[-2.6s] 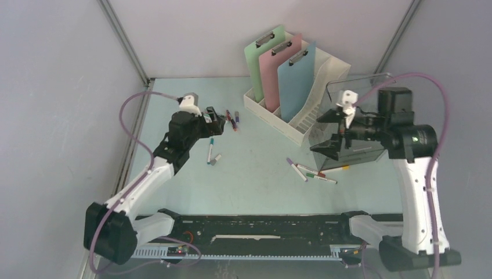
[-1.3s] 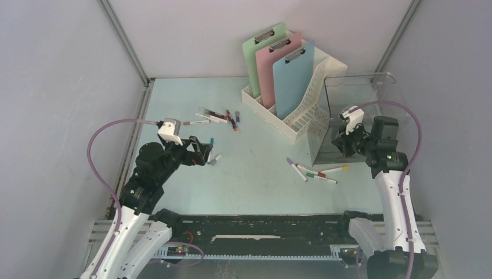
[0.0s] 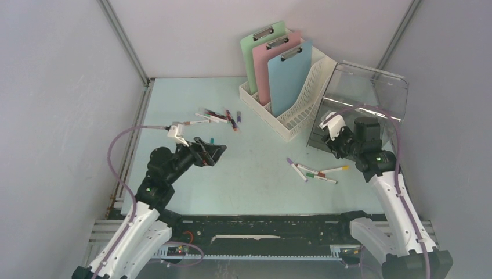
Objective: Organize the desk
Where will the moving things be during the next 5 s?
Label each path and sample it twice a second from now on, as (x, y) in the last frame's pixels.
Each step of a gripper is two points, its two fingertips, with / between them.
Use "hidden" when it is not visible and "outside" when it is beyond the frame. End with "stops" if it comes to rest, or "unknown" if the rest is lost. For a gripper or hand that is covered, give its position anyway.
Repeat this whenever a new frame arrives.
robot's left gripper: (211, 145)/(225, 146) (227, 149)/(237, 148) (226, 150)/(235, 149) (226, 150)/(235, 149) (226, 150)/(235, 149) (227, 151)/(236, 150) (228, 152)/(237, 151) (229, 153)/(239, 151) (230, 152)/(239, 151) (230, 153)/(239, 152) (248, 153)/(257, 153)
robot's right gripper: (328, 144)/(335, 137) (339, 151)/(343, 145) (345, 148)/(348, 143) (356, 142)/(356, 141) (351, 134)/(351, 134) (346, 140)/(351, 134) (349, 150)/(354, 142) (345, 143)/(351, 136) (354, 140)/(357, 137) (355, 137)/(355, 137) (347, 137)/(347, 137)

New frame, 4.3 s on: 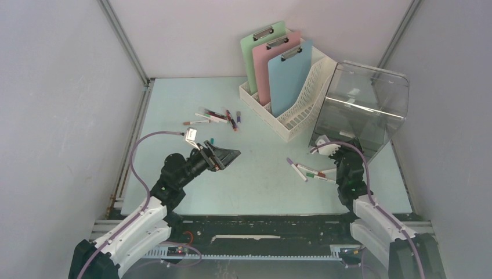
robot's left gripper: (230, 153)/(239, 151) (237, 154)/(246, 154) (278, 140)/(285, 140) (301, 122)/(305, 118) (316, 120)/(319, 115) (325, 118)/(326, 113) (325, 118)/(326, 114) (321, 125)/(324, 120) (329, 133)/(333, 129) (335, 133)/(338, 129) (339, 130)/(339, 130)
robot's right gripper: (356, 137)/(356, 137) (349, 137)/(349, 137) (348, 137)/(348, 137) (351, 132)/(351, 132) (350, 132)/(350, 132) (349, 134)/(349, 134) (344, 135)/(360, 123) (334, 146)/(351, 133) (341, 137)/(359, 131) (343, 132)/(359, 127) (343, 132)/(358, 128)

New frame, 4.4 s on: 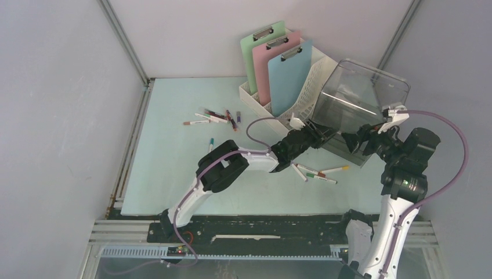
robot's left gripper: (334, 132)/(337, 128) (339, 130)/(339, 130) (333, 129)/(333, 129) (330, 126)/(330, 126) (331, 125)/(331, 125) (331, 125)/(331, 125) (331, 123)/(331, 123) (332, 121)/(332, 121) (309, 123)/(317, 120) (238, 130)/(256, 132) (228, 120)/(246, 117)
robot's right gripper: (344, 132)/(360, 127) (343, 132)/(359, 128) (350, 135)/(367, 131) (359, 137)/(378, 135) (363, 133)/(385, 135) (365, 135)/(387, 139) (360, 135)/(377, 138) (360, 131)/(368, 132) (363, 129)/(366, 130) stops

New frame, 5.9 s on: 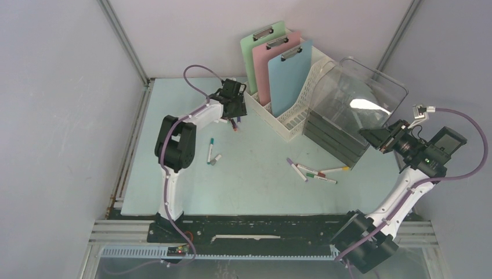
small purple bottle: (238, 116) (239, 116) (240, 116) (238, 122) (244, 125) (263, 126) (287, 123) (311, 120) hidden hidden hidden
robot's left gripper: (234, 116)/(244, 114) (236, 119)/(242, 117) (237, 119)/(242, 118) (239, 122)/(241, 122) (241, 125)/(242, 124) (268, 134)/(268, 134) (304, 127)/(304, 127) (316, 122)/(316, 122) (327, 119)/(327, 118) (324, 118)/(327, 115) (323, 117)/(327, 113)

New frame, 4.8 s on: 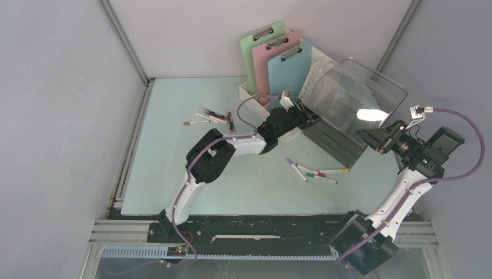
small grey bottle with white cap: hidden hidden hidden hidden hidden hidden hidden hidden hidden (246, 160) (268, 158)
robot's left gripper: (324, 117)/(327, 113) (314, 123)/(319, 120) (290, 131)/(297, 131) (246, 143)/(259, 145) (213, 146)/(234, 148) (211, 155)/(228, 157) (214, 158)/(224, 159) (219, 160)/(221, 160) (226, 162)/(226, 162) (247, 159)/(247, 160) (268, 156)/(269, 156)

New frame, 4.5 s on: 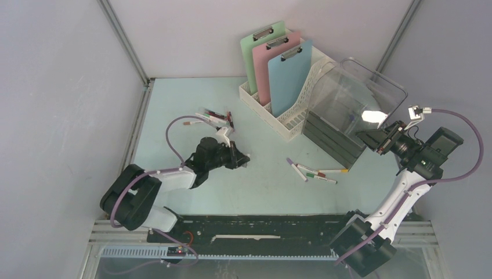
small grey bottle with white cap: (246, 160) (269, 157) (293, 149) (312, 131) (320, 119) (323, 115) hidden hidden hidden hidden hidden
robot's left gripper: (248, 159)/(249, 159) (269, 156)/(270, 156) (292, 149)/(292, 149) (316, 130)/(316, 130) (325, 116)/(325, 116) (326, 113)/(326, 112) (325, 113)/(329, 108) (316, 117)/(320, 113) (284, 128)/(291, 126) (225, 132)/(246, 130) (219, 147)/(237, 150)

